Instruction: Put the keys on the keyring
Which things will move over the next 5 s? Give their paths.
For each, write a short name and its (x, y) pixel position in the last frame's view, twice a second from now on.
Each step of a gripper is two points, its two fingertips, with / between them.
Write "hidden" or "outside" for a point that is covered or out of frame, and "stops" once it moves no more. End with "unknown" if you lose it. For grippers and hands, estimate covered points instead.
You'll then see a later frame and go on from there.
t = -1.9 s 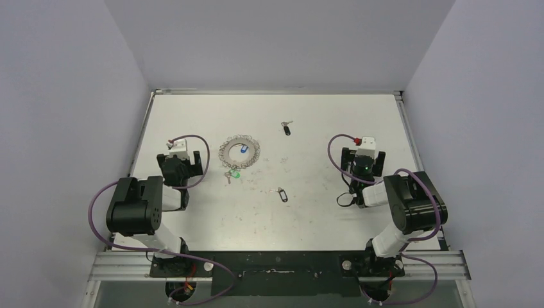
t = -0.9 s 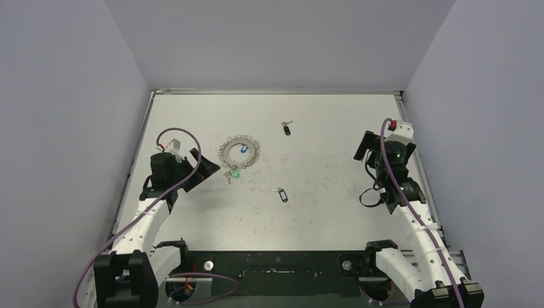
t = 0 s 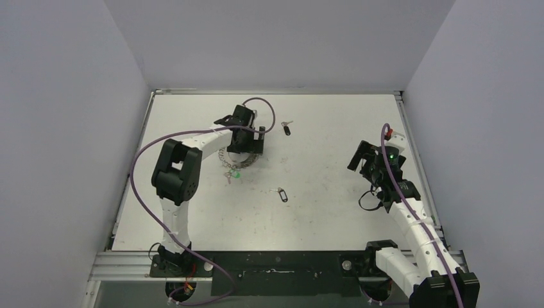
large metal keyring with blue and green tags: (239, 152) (244, 164) (251, 189) (252, 200) (252, 199) (251, 200) (250, 201) stops
robot's left gripper: (240, 153)/(261, 154) (242, 164)/(263, 165) (247, 203)/(271, 206) (233, 195)/(256, 192) (220, 209)/(238, 200) (224, 203)/(238, 196) (230, 199)/(235, 196) (229, 190)/(233, 188) (209, 182)/(226, 176) (206, 204)/(221, 195) (215, 212)/(226, 204)
robot's right gripper: (353, 160)/(379, 170) (348, 161)/(373, 170) (332, 167)/(355, 174) (297, 185)/(319, 185) (266, 196)/(286, 191) (259, 184)/(272, 181) (261, 193)/(267, 192) (257, 208)/(265, 206) (260, 192)/(277, 188) (263, 196)/(280, 192) (259, 212)/(272, 208)

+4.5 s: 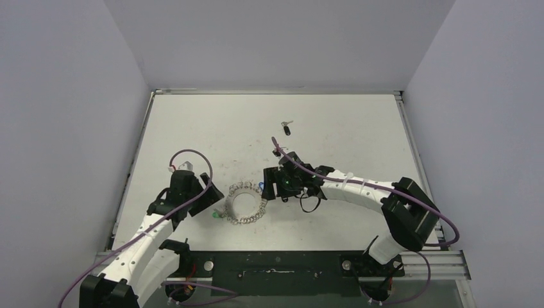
robot's left gripper: (206, 205)/(222, 196) (216, 211)/(227, 204) (217, 205)/(228, 198) (220, 203)/(231, 195) (214, 210)/(233, 197) (221, 212)/(237, 202) (238, 222)/(250, 221) (233, 218)/(244, 217) (239, 216)/(250, 215) (243, 215)/(252, 215) (235, 222)/(244, 221)
robot's right gripper: (263, 197)/(280, 193) (259, 213)/(272, 210) (256, 221)/(268, 216) (252, 212)/(267, 206) (247, 214)/(263, 207) (253, 207)/(269, 203) (260, 207)/(275, 205) (265, 207)/(272, 205) (271, 208)/(278, 206) (267, 204)/(272, 203) (262, 208)/(267, 206)

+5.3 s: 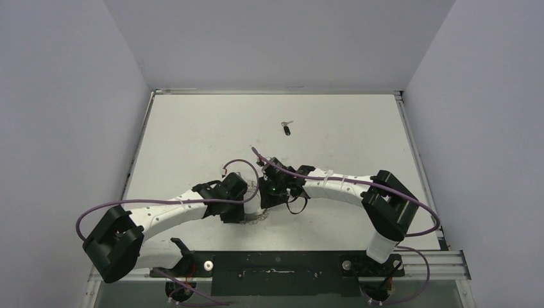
robot's left gripper: (238, 221)/(244, 220) (238, 216)/(245, 215) (234, 218)/(240, 216) (240, 217)/(245, 216) (241, 216)/(246, 215) (242, 217)/(247, 216) (244, 218)/(248, 218) (245, 217)/(246, 217) (246, 194)/(248, 194) (251, 196)/(252, 197) (258, 187)/(259, 188)
robot's right gripper: (262, 207)/(267, 206) (262, 207)/(268, 205) (261, 206)/(267, 204) (260, 205)/(266, 202) (260, 205)/(266, 202) (260, 205)/(266, 202) (260, 204)/(267, 202) (263, 201)/(270, 198) (256, 175)/(269, 166) (255, 185)/(262, 168) (265, 191)/(269, 174)

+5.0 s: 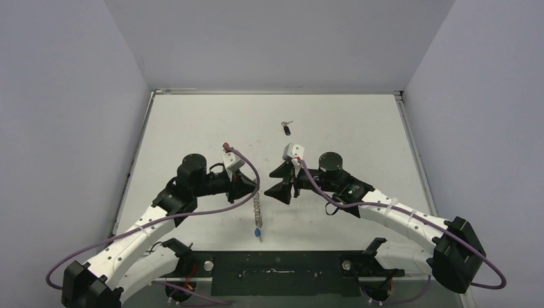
large metal keyring with blue and green tags: (257, 205) (264, 209) (265, 196) (260, 199) (261, 202) (263, 201) (266, 200) (267, 199) (267, 199) (266, 197) (264, 202)
robot's left gripper: (259, 186)/(259, 187) (264, 190)/(264, 192) (264, 190)/(264, 191) (264, 190)/(264, 192) (262, 188)/(262, 189) (257, 182)/(260, 190) (259, 187)/(261, 198) (261, 184)/(264, 192) (265, 184)/(266, 187) (263, 186)/(264, 188) (256, 187)/(257, 189)
robot's right gripper: (264, 192)/(269, 175) (264, 196)/(266, 182) (264, 195)/(264, 189) (263, 193)/(263, 190) (263, 190)/(263, 187) (265, 188)/(265, 186) (266, 188)/(267, 186) (267, 187)/(267, 185) (267, 187)/(268, 185) (266, 188)/(267, 186) (268, 191)/(272, 175)

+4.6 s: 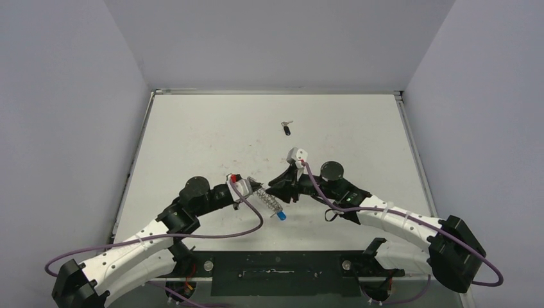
large metal keyring with blue and green tags: (265, 197) (263, 204) (261, 211) (261, 212) (260, 208) (260, 209) (261, 211) (262, 212) stops
robot's left gripper: (261, 184)/(262, 185) (257, 191)/(257, 192) (261, 200)/(262, 202) (261, 198)/(262, 202) (250, 190)/(254, 200) (253, 194)/(255, 201) (258, 196)/(260, 203) stops
robot's right gripper: (266, 190)/(268, 183) (266, 194)/(269, 177) (260, 207)/(260, 199) (261, 203)/(261, 200) (262, 199)/(262, 197) (261, 201)/(261, 198) stops

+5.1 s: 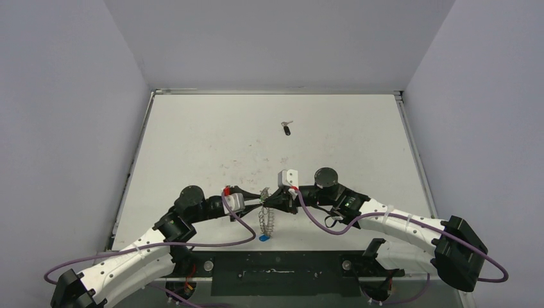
large metal keyring with blue and green tags: (266, 213) (265, 213) (263, 213) (263, 211) (261, 210) (256, 207) (253, 210) stops
robot's left gripper: (261, 196)/(263, 203) (260, 196)/(262, 203) (261, 197)/(262, 203) (262, 198)/(263, 199) (259, 195)/(260, 197) (253, 194)/(253, 196) (249, 196)/(250, 198) stops
robot's right gripper: (263, 204)/(263, 202) (263, 204)/(263, 202) (263, 204)/(263, 201) (263, 203)/(263, 200) (262, 211)/(264, 190) (271, 187)/(288, 165) (291, 164)/(316, 162) (284, 187)/(302, 185) (274, 189)/(285, 183) (279, 190)/(285, 186) (278, 192)/(284, 189)

